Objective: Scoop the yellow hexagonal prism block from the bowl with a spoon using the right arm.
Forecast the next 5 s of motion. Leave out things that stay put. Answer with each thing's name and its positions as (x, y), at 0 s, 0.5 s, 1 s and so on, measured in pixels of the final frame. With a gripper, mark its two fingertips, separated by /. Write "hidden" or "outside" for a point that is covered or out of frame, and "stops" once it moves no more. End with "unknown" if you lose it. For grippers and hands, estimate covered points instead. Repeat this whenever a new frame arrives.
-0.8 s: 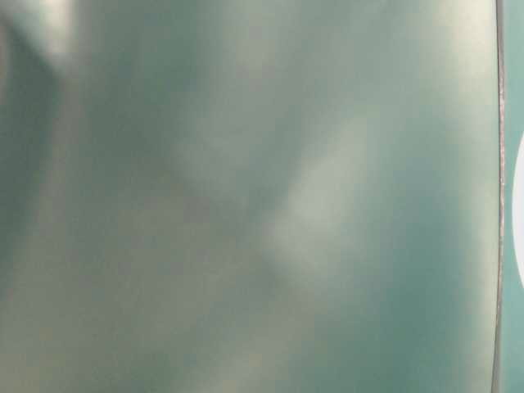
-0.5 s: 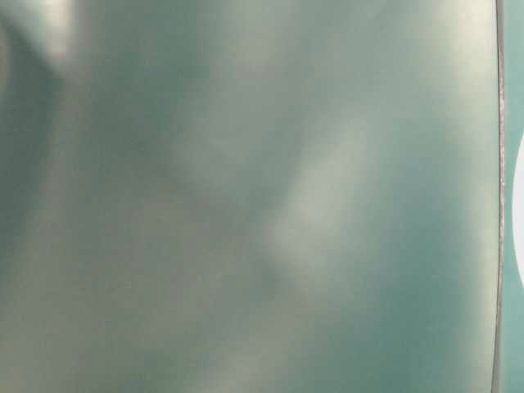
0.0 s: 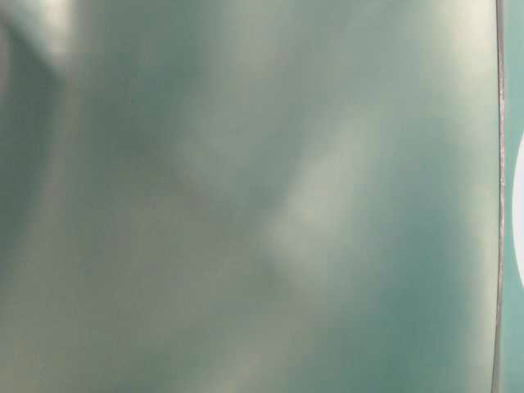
red plastic spoon: hidden hidden hidden hidden hidden hidden hidden hidden (508, 68) (490, 101) (474, 100)
robot's right gripper: outside outside outside outside outside outside outside outside outside (439, 63)/(443, 70) (494, 109)/(494, 110)

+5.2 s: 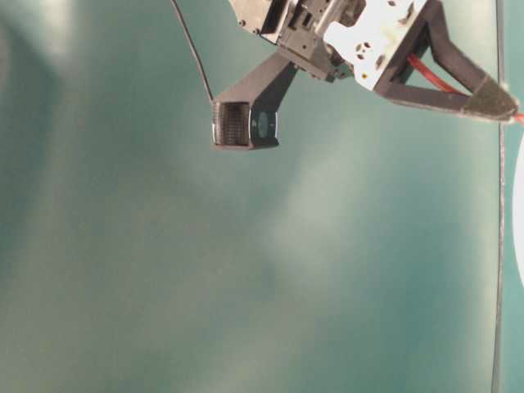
red plastic spoon: (467, 95) (471, 89) (481, 92) (494, 100) (490, 126) (483, 155) (476, 184) (453, 200) (431, 216) (404, 221) (362, 196)
yellow hexagonal prism block: hidden hidden hidden hidden hidden hidden hidden hidden hidden (412, 282) (367, 254)
robot's right gripper: (506, 109)/(503, 112) outside/(514, 101) outside outside outside (521, 198)/(506, 192) (515, 213)/(500, 206) (502, 212)/(488, 204) (479, 208)/(467, 201) (372, 194)/(371, 188) (288, 139)/(297, 139)

